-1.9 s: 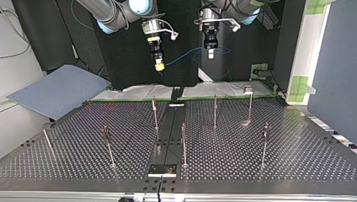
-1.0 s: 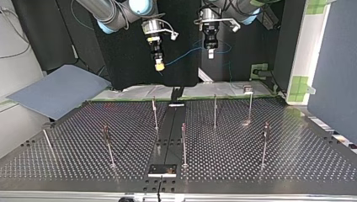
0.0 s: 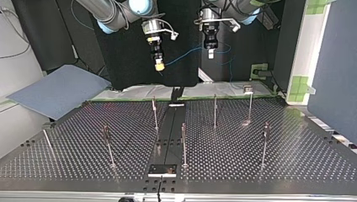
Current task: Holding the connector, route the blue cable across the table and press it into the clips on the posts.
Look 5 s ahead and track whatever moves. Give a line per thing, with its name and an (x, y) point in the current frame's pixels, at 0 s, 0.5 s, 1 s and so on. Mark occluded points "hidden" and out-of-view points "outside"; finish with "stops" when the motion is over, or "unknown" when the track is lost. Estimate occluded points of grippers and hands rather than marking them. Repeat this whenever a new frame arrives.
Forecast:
blue cable with connector: (208, 51) (208, 51) (208, 51) (208, 51) (208, 51) (208, 51) (208, 51) (208, 51) (210, 52) (215, 54) (217, 51)
robot's right gripper: (161, 67) (161, 67) (161, 67) (161, 67) (161, 67) (161, 67) (161, 67) (161, 67) (165, 65) (170, 57) (171, 55)

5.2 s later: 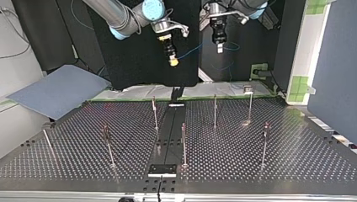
blue cable with connector: (219, 49) (225, 58) (230, 66) (233, 70) (238, 78) (245, 89) (252, 101) (257, 109) (260, 116) (260, 120) (258, 122)
robot's left gripper: (220, 52) (226, 63) (240, 72) (249, 76) (255, 80) (270, 92) (284, 110) (292, 122) (292, 129) (293, 134) (294, 140)
robot's right gripper: (174, 61) (182, 73) (188, 84) (196, 92) (208, 95) (212, 108) (219, 118) (221, 124) (220, 123) (215, 129) (211, 135)

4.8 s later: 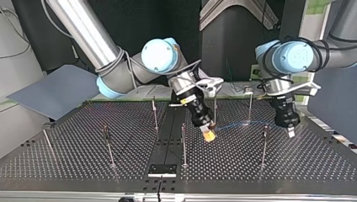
robot's left gripper: (292, 136) (290, 146) (288, 144) (290, 144) (303, 136) (312, 124) (300, 113) (285, 106) (267, 110) (253, 122) (249, 128)
robot's right gripper: (211, 133) (211, 138) (208, 137) (201, 138) (202, 139) (206, 137) (211, 132) (210, 130) (205, 129) (204, 131) (203, 132)

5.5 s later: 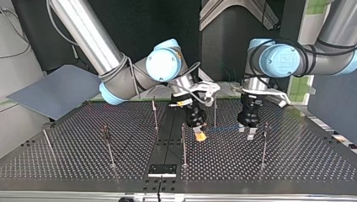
blue cable with connector: (253, 126) (253, 124) (250, 115) (245, 103) (241, 100) (239, 99) (237, 101) (236, 102) (235, 105) (232, 106) (231, 104)
robot's left gripper: (246, 135) (246, 133) (248, 120) (240, 102) (233, 98) (227, 95) (227, 99) (227, 102) (230, 113) (231, 114) (229, 108)
robot's right gripper: (203, 132) (204, 131) (204, 125) (200, 111) (196, 99) (194, 92) (192, 98) (190, 99) (184, 102) (179, 106) (177, 106)

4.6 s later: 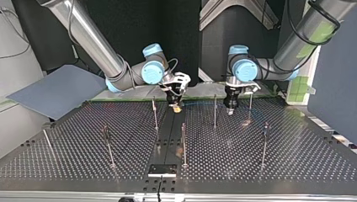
blue cable with connector: (232, 106) (231, 103) (229, 98) (228, 99) (227, 100) (227, 100) (226, 101) (225, 102) (225, 102) (224, 100) (221, 100)
robot's left gripper: (230, 113) (229, 107) (226, 92) (218, 90) (208, 93) (202, 98) (200, 104) (197, 109) (200, 109) (201, 108) (202, 111)
robot's right gripper: (179, 106) (177, 107) (175, 108) (174, 108) (173, 108) (173, 108) (174, 108) (173, 109) (173, 108) (171, 111) (165, 111)

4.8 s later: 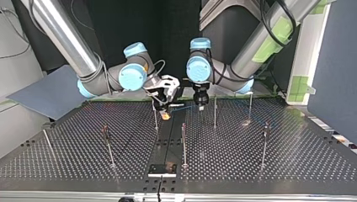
blue cable with connector: (223, 99) (219, 100) (213, 104) (211, 108) (209, 112) (209, 115) (208, 121) (208, 125) (207, 125) (206, 122) (205, 120)
robot's left gripper: (201, 109) (203, 113) (202, 120) (206, 129) (198, 129) (200, 134) (204, 145) (204, 148) (207, 147) (204, 135) (196, 116)
robot's right gripper: (168, 112) (160, 111) (152, 117) (142, 123) (144, 123) (146, 125) (142, 133) (137, 136) (133, 139) stops

